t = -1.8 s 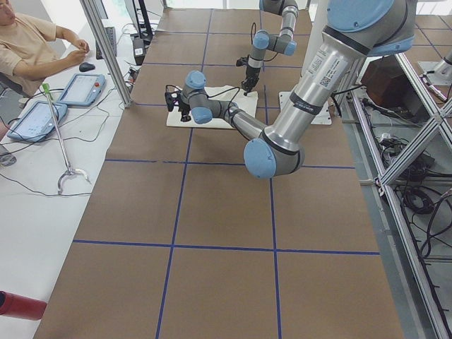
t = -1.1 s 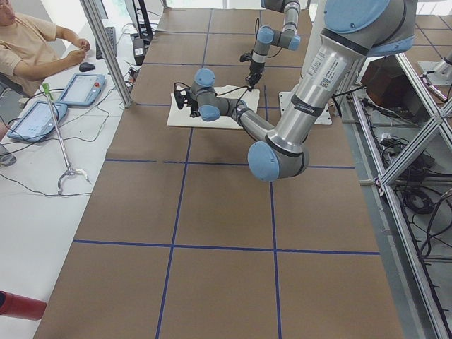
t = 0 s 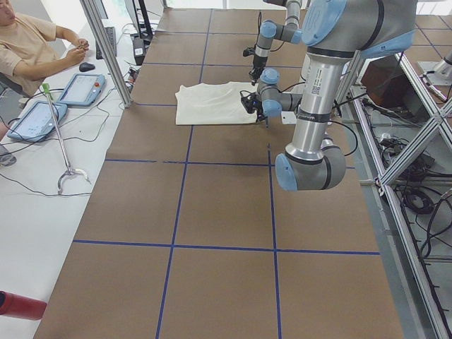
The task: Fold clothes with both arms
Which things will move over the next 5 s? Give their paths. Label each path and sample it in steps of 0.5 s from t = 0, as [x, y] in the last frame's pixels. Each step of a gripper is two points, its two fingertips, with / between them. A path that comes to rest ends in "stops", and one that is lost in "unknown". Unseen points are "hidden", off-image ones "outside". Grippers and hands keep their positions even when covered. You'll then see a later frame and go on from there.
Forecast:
cream cloth garment: [218, 104] [219, 104] [220, 103] [219, 104] [218, 105] [216, 105] [213, 106] stops
robot's left gripper: [257, 121]/[252, 113] [260, 123]/[256, 116] [260, 121]/[258, 118] [267, 107]/[267, 106] [263, 85]/[263, 85] [238, 89]/[238, 89] [207, 104]/[207, 104] [173, 123]/[171, 113] [176, 123]/[174, 107] [193, 116]/[192, 100] [209, 112]/[209, 102]
robot's right gripper: [253, 85]/[253, 85] [253, 85]/[254, 85] [254, 85]/[254, 85] [257, 82]/[257, 81] [251, 71]/[251, 71] [228, 70]/[228, 69] [210, 78]/[210, 78] [185, 79]/[189, 77] [183, 67]/[190, 62] [184, 66]/[191, 61] [185, 64]/[192, 60]

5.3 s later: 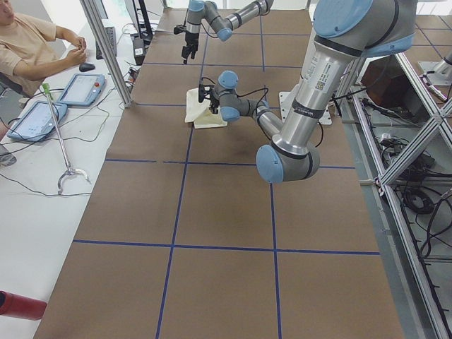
cream cloth garment: [209, 106] [215, 106] [221, 106] [224, 106] [227, 107] [229, 107] [231, 107] [232, 107] stops
robot's left gripper: [211, 111]/[211, 105] [224, 114]/[224, 113] [236, 112]/[236, 111] [249, 106]/[249, 105] [258, 110]/[256, 97] [251, 103]/[250, 96] [244, 103]/[244, 103] [255, 107]/[255, 107] [258, 109]/[258, 109] [261, 104]/[261, 104] [243, 102]/[243, 102]
robot's right gripper: [186, 64]/[192, 59] [185, 63]/[192, 59] [185, 61]/[192, 57] [184, 61]/[191, 57] [184, 59]/[191, 56] [184, 58]/[191, 54] [184, 56]/[191, 52] [184, 56]/[191, 52] [184, 56]/[191, 52] [184, 55]/[191, 51] [190, 60]/[197, 56]

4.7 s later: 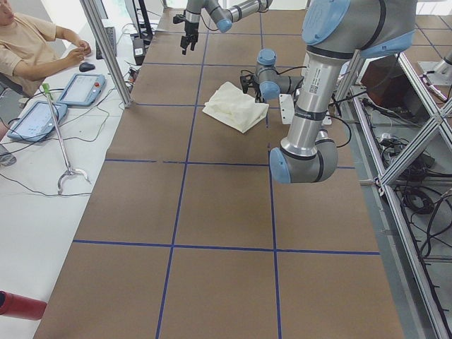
cream cloth garment: [235, 107] [235, 107] [235, 107] [235, 107] [235, 107] [239, 104] [243, 101] [246, 97] stops
robot's left gripper: [257, 102]/[257, 102] [232, 103]/[232, 103] [217, 105]/[216, 101] [215, 106]/[215, 101] [215, 106]/[215, 100] [215, 106]/[215, 100] [216, 106]/[215, 100] [216, 106]/[216, 100] [217, 114]/[219, 100] [201, 130]/[208, 116] [166, 169]/[180, 153]
robot's right gripper: [185, 55]/[192, 51] [198, 67]/[205, 62] [218, 83]/[225, 77] [224, 87]/[230, 82] [228, 85]/[229, 84] [235, 76]/[235, 76] [252, 74]/[252, 74] [263, 73]/[263, 73] [248, 68]/[253, 64] [224, 47]/[228, 40] [214, 24]/[215, 17]

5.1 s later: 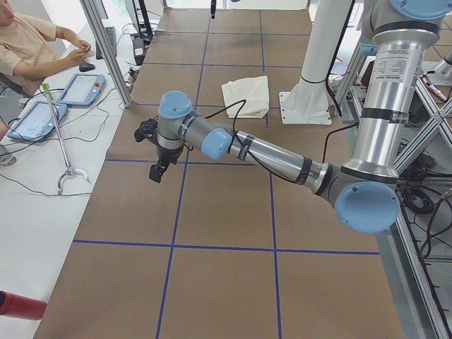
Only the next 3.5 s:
robot's left gripper: [158, 181]/[173, 164] [143, 222]/[159, 201] [163, 240]/[175, 215] [178, 235]/[189, 211] [186, 236]/[196, 212] stops
robot's right gripper: [214, 19]/[215, 12] [216, 10]/[216, 5] [216, 9]/[216, 3] [219, 11]/[218, 5] stops

